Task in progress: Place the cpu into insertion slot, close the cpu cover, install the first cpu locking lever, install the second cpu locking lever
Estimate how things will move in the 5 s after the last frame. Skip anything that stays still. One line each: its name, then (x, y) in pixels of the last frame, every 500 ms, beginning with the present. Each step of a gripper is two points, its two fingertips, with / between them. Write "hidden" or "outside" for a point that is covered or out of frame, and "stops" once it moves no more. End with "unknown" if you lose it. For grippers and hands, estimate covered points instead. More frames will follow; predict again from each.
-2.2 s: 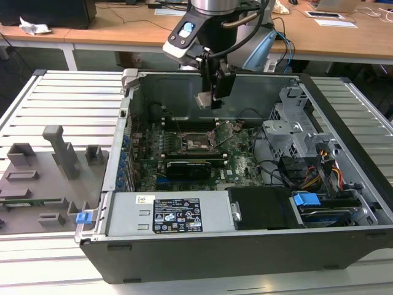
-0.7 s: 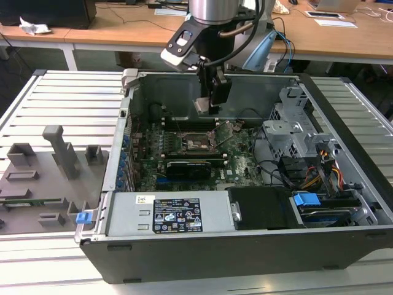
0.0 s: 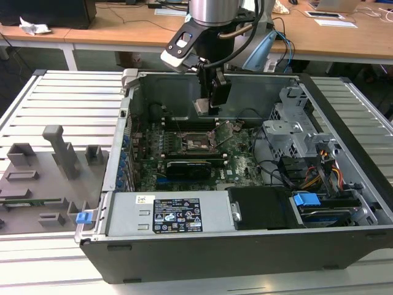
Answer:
square silver CPU: (204, 106) (204, 106) (204, 107) (204, 108) (204, 109) (204, 110) (204, 111) (204, 112) (204, 114) (203, 119) (203, 120)
gripper: (212, 116)/(206, 102) (212, 116)/(206, 103) (212, 117)/(206, 103) (212, 117)/(207, 104) (211, 119)/(207, 105) (211, 120)/(207, 106) (211, 121)/(207, 107) (211, 121)/(207, 108) (210, 123)/(207, 110) (209, 128)/(206, 114) (209, 130)/(206, 116)

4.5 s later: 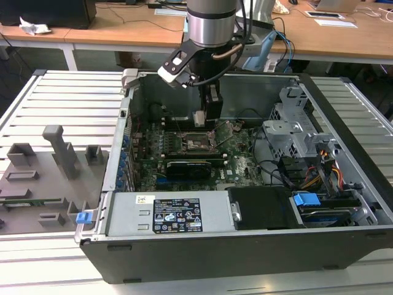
square silver CPU: (203, 119) (203, 120) (203, 121) (202, 122) (202, 123) (202, 124) (202, 125) stops
gripper: (209, 128)/(206, 114) (209, 130)/(206, 116) (208, 130)/(205, 117) (208, 132)/(204, 119) (207, 133)/(204, 120) (207, 134)/(204, 121) (207, 136)/(204, 122) (206, 138)/(203, 124) stops

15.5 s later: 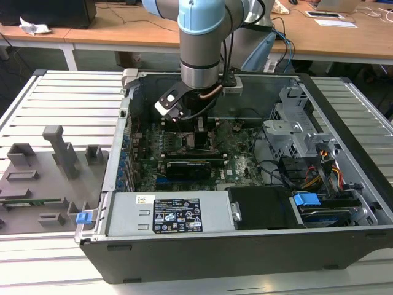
gripper: (199, 150)/(198, 138) (199, 151)/(198, 138) (199, 151)/(198, 138) (199, 151)/(198, 138) (199, 152)/(198, 137) (199, 152)/(198, 137) (199, 151)/(198, 137) (200, 150)/(198, 135) (199, 146)/(198, 135) (199, 140)/(198, 138) (199, 139)/(199, 139)

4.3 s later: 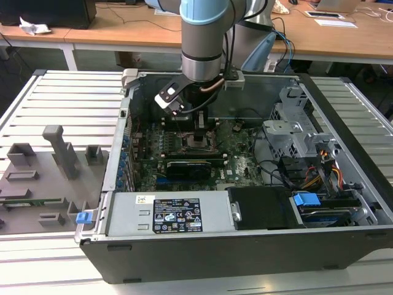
gripper: (199, 143)/(198, 137) (199, 139)/(199, 139) (199, 138)/(199, 138) (199, 138)/(199, 138) (199, 137)/(199, 136) (199, 135)/(199, 135) (199, 132)/(199, 132) (200, 130)/(200, 129) (200, 128)/(200, 128) (200, 126)/(200, 125) (200, 124)/(200, 124)

